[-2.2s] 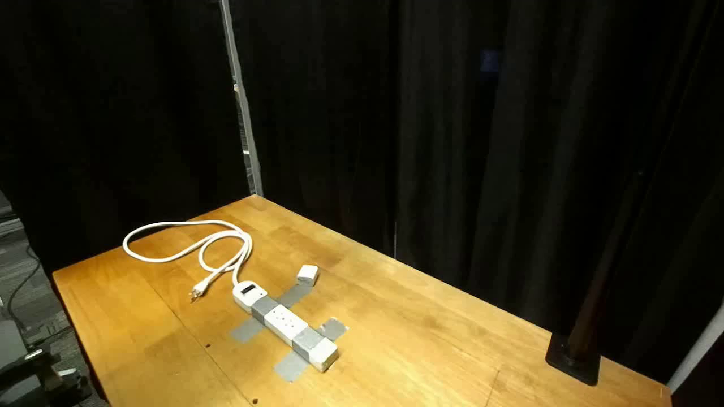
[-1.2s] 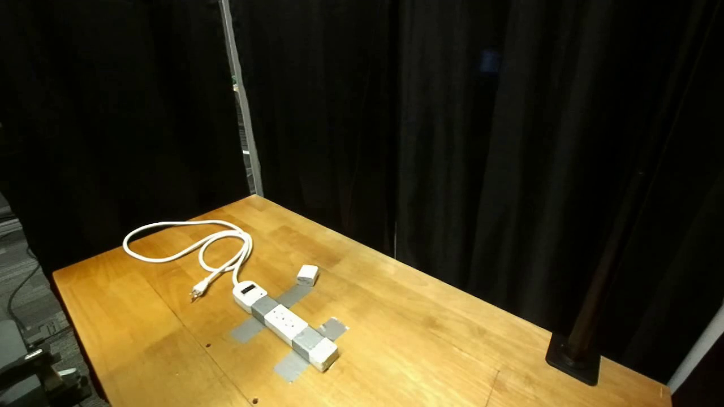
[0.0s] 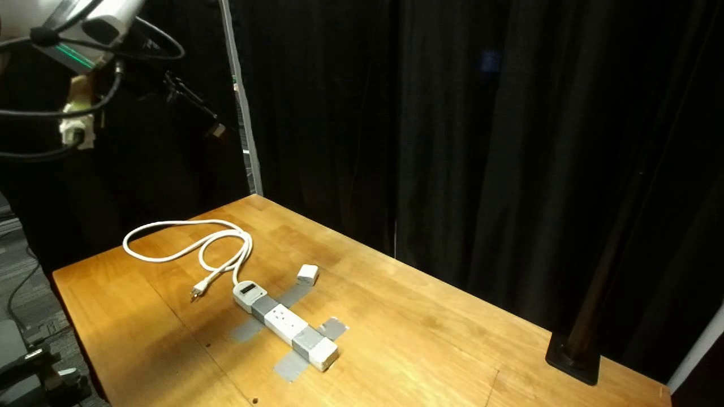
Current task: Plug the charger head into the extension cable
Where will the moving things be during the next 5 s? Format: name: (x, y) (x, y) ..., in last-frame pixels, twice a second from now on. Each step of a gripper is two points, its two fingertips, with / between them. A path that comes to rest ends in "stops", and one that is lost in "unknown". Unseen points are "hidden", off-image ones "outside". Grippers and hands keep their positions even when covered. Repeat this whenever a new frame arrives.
gripper: (235, 138)/(220, 120) (286, 188)/(275, 163) (265, 206)/(258, 179) (254, 248)/(243, 222) (244, 288)/(238, 259) (243, 339)/(230, 309) (248, 328)/(217, 301) (268, 249)/(238, 232) (295, 201)/(267, 197) (295, 248)/(268, 239) (281, 273)/(253, 262)

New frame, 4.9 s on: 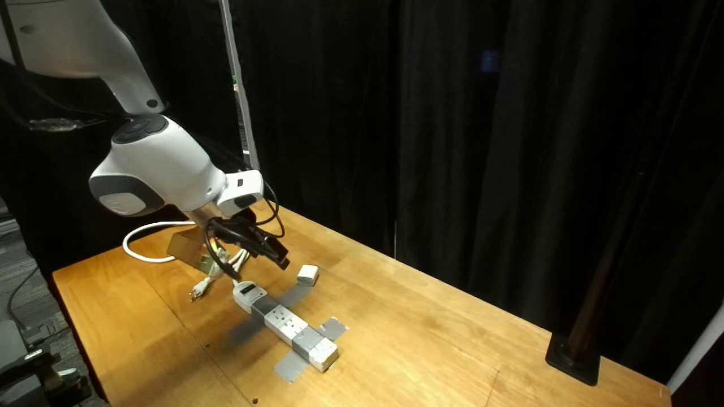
white charger head: (308, 275) (308, 275) (308, 275) (308, 275) (307, 275) (306, 278) (304, 278) (309, 280) (343, 286) (338, 325) (292, 348)
gripper: (286, 264)/(258, 254) (279, 282)/(248, 273) (303, 246)/(274, 243) (319, 271)/(289, 267) (321, 273)/(299, 271) (317, 282)/(299, 279) (316, 289)/(289, 281) (318, 287)/(302, 282) (356, 295)/(338, 292) (363, 333)/(344, 327) (299, 365)/(284, 353)

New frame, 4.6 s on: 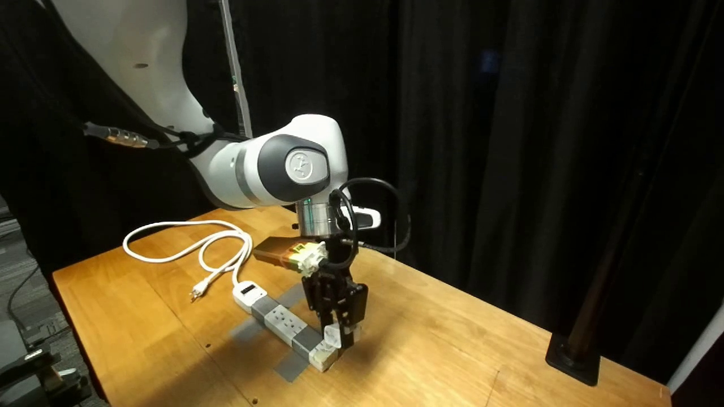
white charger head: (334, 335) (282, 352) (275, 348) (272, 343) (272, 335) (280, 319) (294, 305) (311, 293) (295, 300) (277, 293) (272, 292)
gripper: (349, 345)/(331, 338) (291, 367)/(276, 355) (277, 370)/(264, 356) (279, 357)/(265, 345) (279, 351)/(266, 338) (287, 332)/(273, 320) (304, 315)/(291, 304) (320, 297)/(306, 287) (304, 313)/(295, 298) (278, 295)/(264, 285) (287, 300)/(265, 294)

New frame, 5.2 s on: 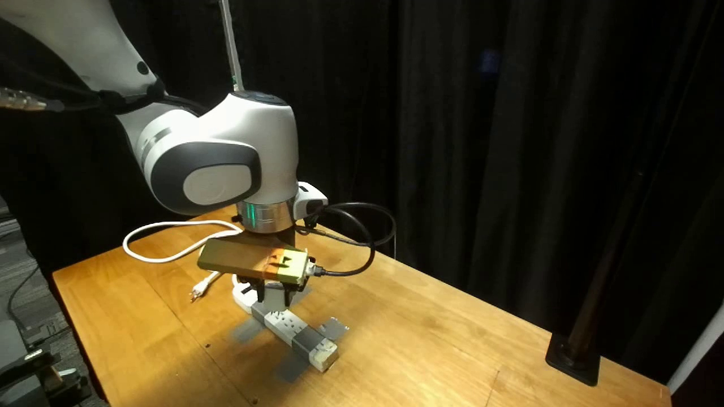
white charger head: (275, 297) (272, 301) (264, 303) (267, 304) (268, 307) (273, 301) (278, 296) (286, 302) (292, 305) stops
gripper: (288, 302)/(264, 299) (285, 305)/(260, 303) (274, 307)/(247, 310) (282, 304)/(259, 312) (280, 308)/(258, 317) (275, 304)/(255, 313) (285, 294)/(265, 303) (297, 299)/(278, 308) (301, 304)/(282, 313) stops

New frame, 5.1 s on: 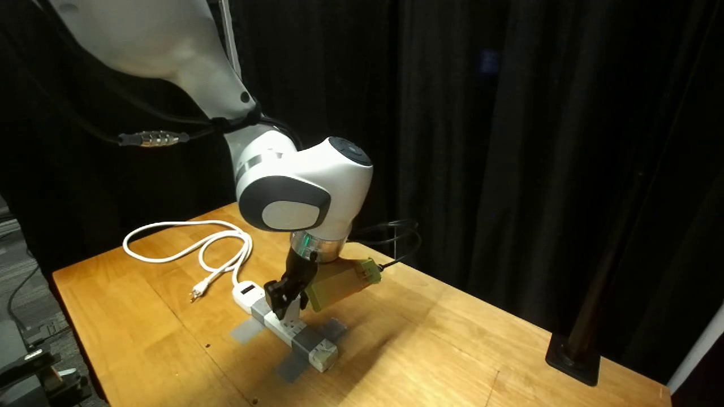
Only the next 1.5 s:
white charger head: (291, 310) (292, 318) (290, 322) (284, 329)
gripper: (299, 308)/(280, 317) (300, 311)/(281, 321) (299, 313)/(280, 325) (300, 319)/(281, 333)

